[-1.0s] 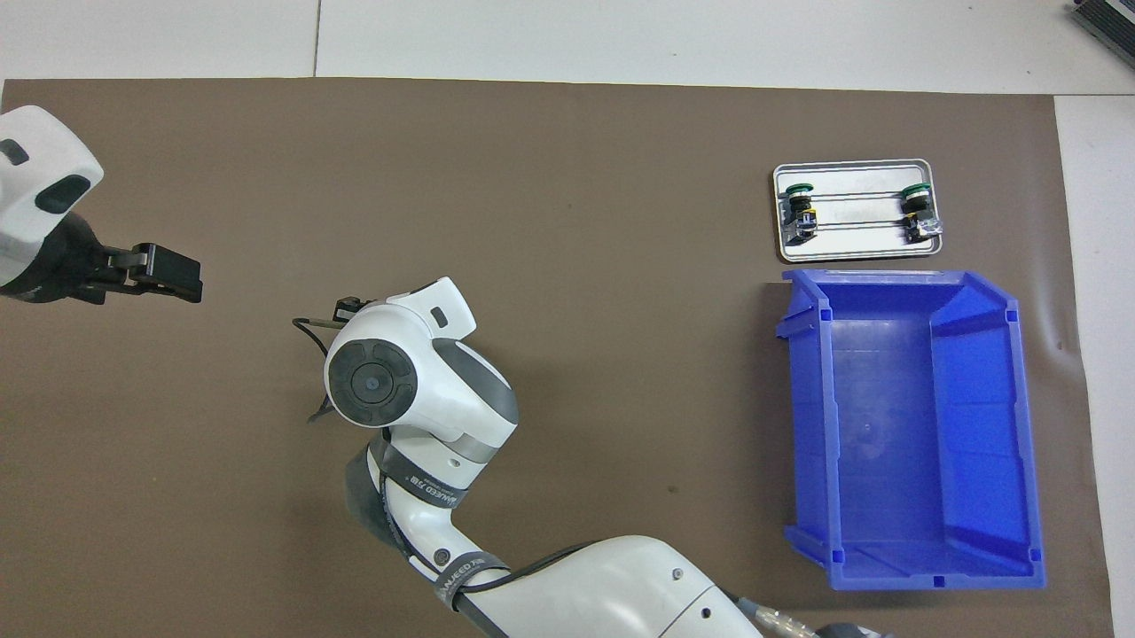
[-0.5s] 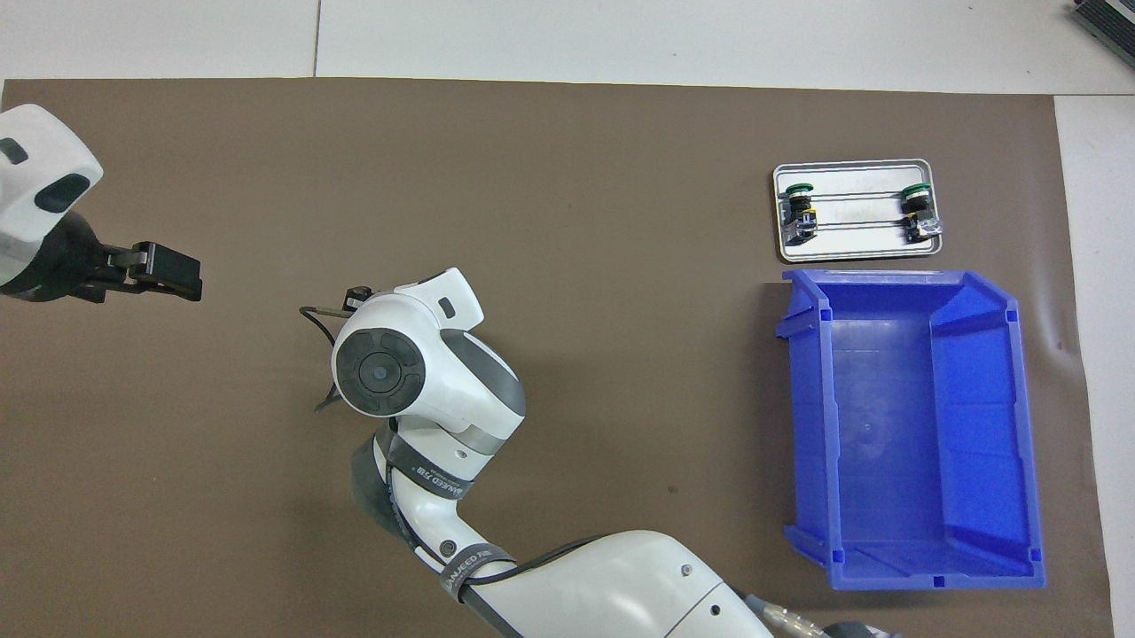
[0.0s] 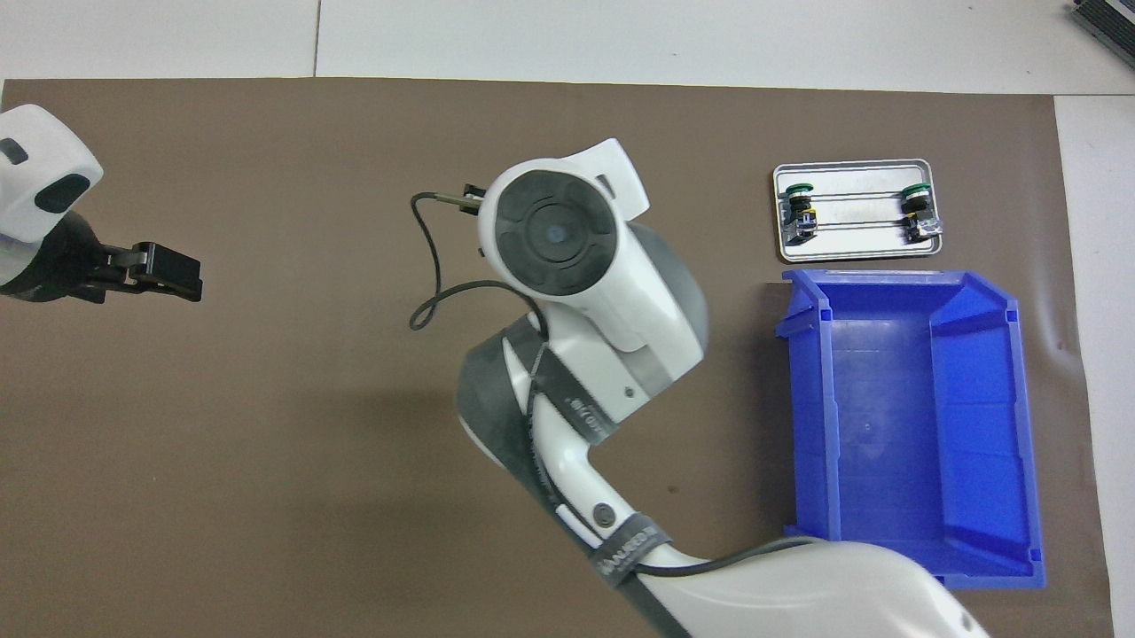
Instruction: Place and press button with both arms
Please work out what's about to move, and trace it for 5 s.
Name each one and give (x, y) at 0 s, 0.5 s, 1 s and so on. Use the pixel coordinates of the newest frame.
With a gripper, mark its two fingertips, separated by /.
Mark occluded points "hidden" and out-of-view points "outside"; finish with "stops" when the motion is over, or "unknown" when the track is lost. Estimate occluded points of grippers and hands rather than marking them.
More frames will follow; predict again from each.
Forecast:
robot's right gripper: (547, 219)/(518, 210) (864, 239)/(831, 236) (927, 322)/(901, 322) (894, 358)/(869, 358) (896, 367)/(859, 367) (955, 325)/(885, 319) (1071, 308)/(980, 294) outside/(1042, 293) outside/(1036, 291) stops

